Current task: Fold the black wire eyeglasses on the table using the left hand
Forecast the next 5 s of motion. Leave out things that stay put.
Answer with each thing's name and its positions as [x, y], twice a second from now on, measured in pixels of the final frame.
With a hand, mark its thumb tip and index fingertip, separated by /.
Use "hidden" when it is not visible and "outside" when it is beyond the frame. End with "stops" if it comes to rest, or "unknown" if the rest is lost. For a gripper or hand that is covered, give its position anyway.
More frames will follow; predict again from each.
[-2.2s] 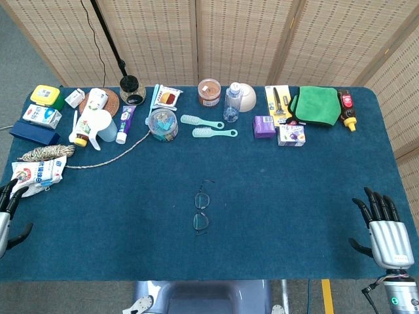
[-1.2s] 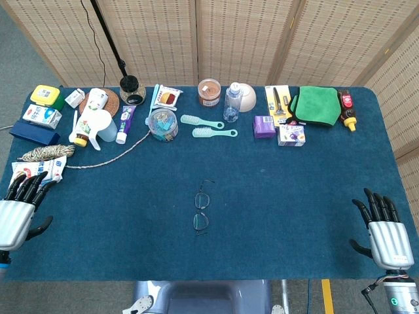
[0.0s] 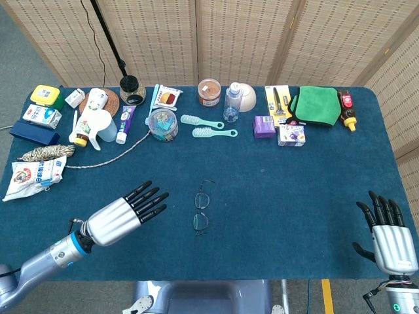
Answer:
black wire eyeglasses: [202, 209] [202, 209] [202, 209] [202, 209] [205, 210] [203, 208] [198, 205] [191, 201] [188, 200] stops
left robot hand: [139, 221]/[166, 206] [165, 229]/[193, 216] [187, 236]/[213, 227] [201, 237]/[225, 232] [196, 234]/[214, 229] [182, 225]/[196, 217] [166, 212]/[181, 198] [147, 208]/[162, 193] [139, 218]/[161, 195] [147, 230]/[178, 203] [162, 227]/[194, 206]
right robot hand: [354, 244]/[357, 203] [354, 243]/[359, 203] [358, 243]/[363, 202] [365, 242]/[373, 202] [366, 242]/[374, 202] [364, 242]/[371, 202] [361, 243]/[368, 203] [359, 243]/[364, 203] [357, 244]/[362, 204] [360, 245]/[366, 205] [364, 246]/[372, 206]

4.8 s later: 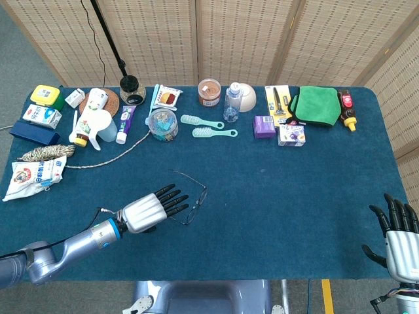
black wire eyeglasses: [188, 200] [188, 200] [188, 200] [186, 199] [182, 200] [179, 202] [179, 202] [179, 202] [181, 205] [194, 204] [193, 205]
left robot hand: [156, 228]/[189, 205] [170, 226]/[203, 207] [185, 221]/[209, 205] [187, 221]/[206, 204] [185, 222]/[202, 206] [183, 221]/[203, 203] [173, 213]/[198, 188] [177, 222]/[208, 198] [193, 218]/[221, 196] [207, 209]/[235, 183] [199, 209]/[220, 181]
right robot hand: [363, 246]/[370, 206] [367, 245]/[375, 206] [371, 247]/[380, 208] [372, 247]/[382, 208] [372, 246]/[381, 209] [372, 246]/[381, 209] [370, 246]/[378, 209] [373, 249]/[382, 211] [378, 250]/[389, 213] stops

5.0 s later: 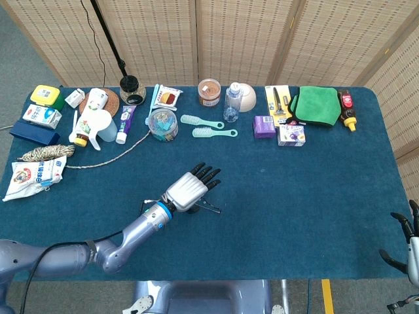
black wire eyeglasses: [193, 205] [193, 205] [193, 205] [193, 205] [193, 205] [195, 204] [201, 202] stops
left robot hand: [199, 209]/[220, 181] [178, 211]/[192, 189] [167, 206]/[180, 184] [165, 215]/[179, 194] [178, 227]/[193, 207] [194, 226]/[211, 205] [197, 217]/[216, 190] [193, 217]/[214, 185] [178, 212]/[198, 182] [181, 214]/[201, 186] [185, 215]/[203, 188]

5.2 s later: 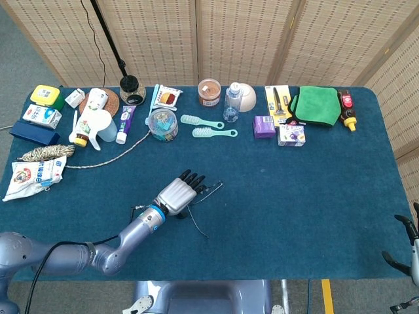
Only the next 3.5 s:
black wire eyeglasses: [202, 201] [200, 203] [197, 204] [195, 204] [191, 206] [186, 207] [183, 207] [181, 207]
left robot hand: [187, 215]/[204, 189] [184, 215]/[202, 191] [181, 215]/[197, 193] [179, 215]/[194, 195] [177, 215]/[189, 197] [173, 214]/[183, 197] [161, 210]/[173, 186] [145, 205]/[161, 170]
right robot hand: [383, 252]/[395, 216] [382, 252]/[394, 216] [381, 252]/[393, 216] [381, 252]/[393, 216] [381, 252]/[392, 217] [379, 252]/[390, 217] [377, 249]/[387, 214] [375, 245]/[384, 210]

